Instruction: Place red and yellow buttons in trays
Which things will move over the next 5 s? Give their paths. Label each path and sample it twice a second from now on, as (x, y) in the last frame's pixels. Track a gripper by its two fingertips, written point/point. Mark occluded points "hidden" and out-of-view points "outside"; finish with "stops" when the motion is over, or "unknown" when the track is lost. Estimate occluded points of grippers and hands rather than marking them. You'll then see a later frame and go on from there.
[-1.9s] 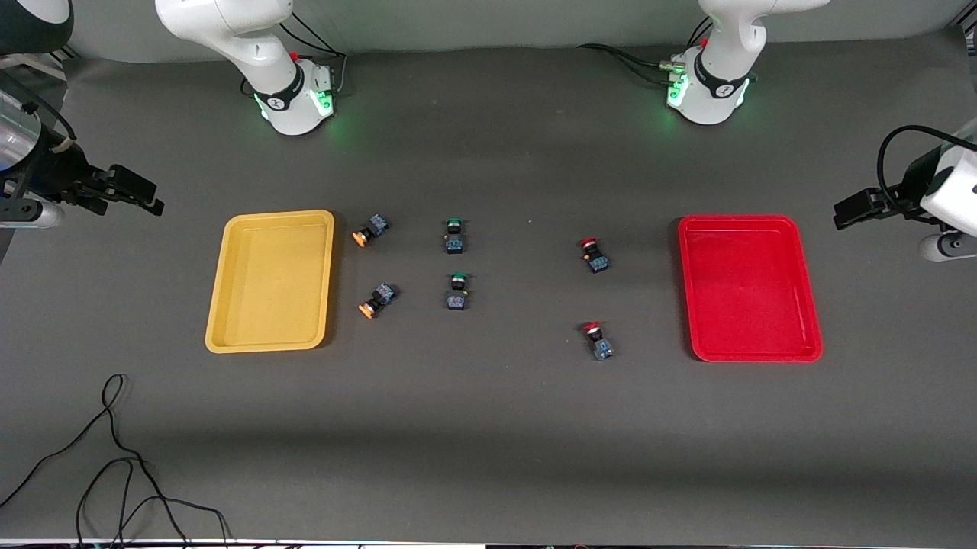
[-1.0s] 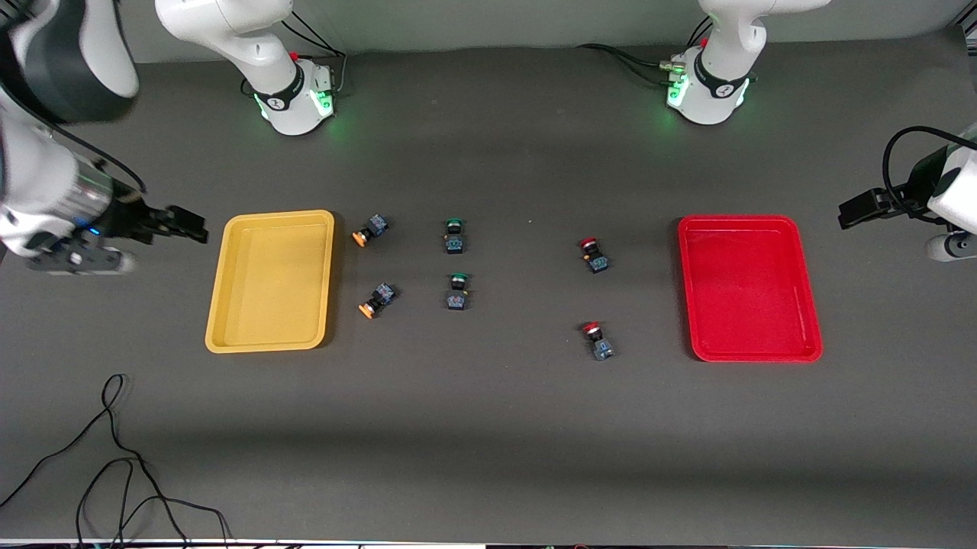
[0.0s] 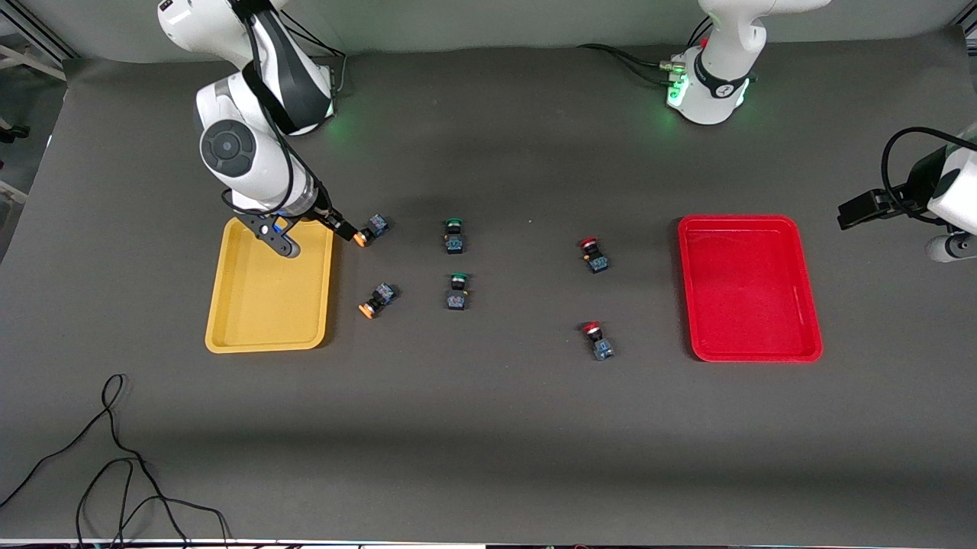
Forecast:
yellow push button: (369, 230) (369, 230) (369, 230) (368, 233) (365, 231) (310, 231) (284, 238) (276, 246) stops
red push button: (594, 255) (594, 255) (594, 255) (594, 255) (594, 255) hidden hidden hidden hidden hidden (725, 261)
robot's left gripper: (844, 223)/(906, 211) (816, 244)/(875, 234) (719, 264)/(770, 257) (725, 266)/(776, 257) (680, 271)/(728, 262) (586, 269)/(628, 257) (571, 260)/(609, 250) (581, 257)/(604, 250) (607, 254)/(623, 248) (708, 265)/(725, 259) (719, 256)/(735, 252)
robot's right gripper: (318, 205)/(349, 232) (328, 206)/(354, 231) (359, 209)/(384, 234) (360, 218)/(383, 241) (367, 225)/(378, 237) (314, 221)/(325, 235) (256, 235)/(268, 247) (267, 240)/(278, 252) (268, 243)/(281, 257) (271, 243)/(297, 266) (321, 254)/(348, 281)

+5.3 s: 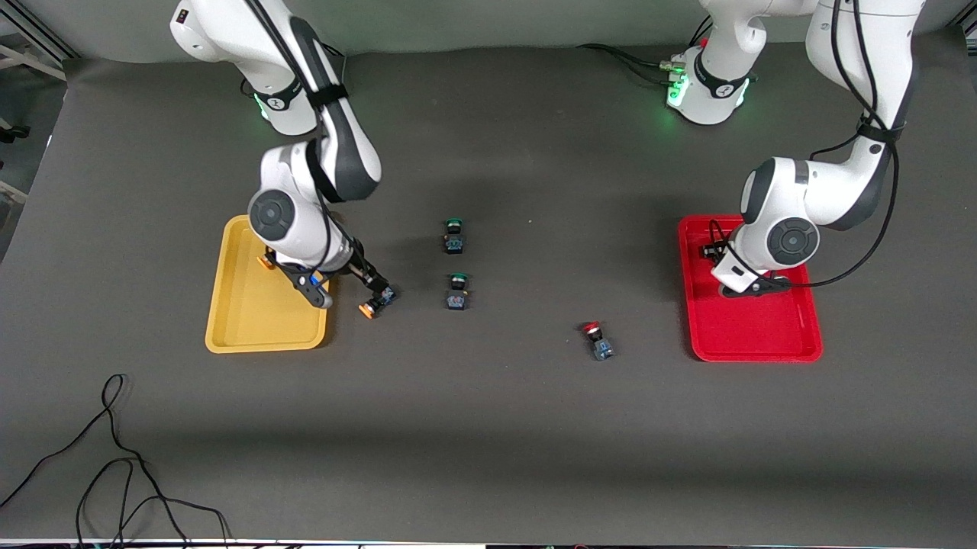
yellow push button: (377, 300) (377, 300) (374, 300) (360, 300) (314, 300) (269, 300) (281, 303) stops
red push button: (598, 340) (598, 340) (588, 348) (579, 354) (577, 355) (574, 357) (593, 344) (668, 322) (759, 318) stops
robot's left gripper: (711, 250)/(743, 245) (677, 275)/(719, 260) (611, 330)/(644, 306) (588, 355)/(618, 326) (575, 368)/(600, 336) (567, 375)/(588, 346) (578, 355)/(593, 341) (653, 333)/(671, 319) (765, 318)/(786, 306) (759, 314)/(783, 304) (787, 312)/(832, 292)
robot's right gripper: (355, 255)/(382, 283) (362, 273)/(385, 302) (369, 282)/(389, 306) (373, 290)/(383, 302) (318, 292)/(330, 303) (264, 293)/(275, 303) (283, 294)/(295, 304) (272, 291)/(296, 311) (237, 286)/(270, 304) (175, 228)/(222, 234) (130, 209)/(181, 209)

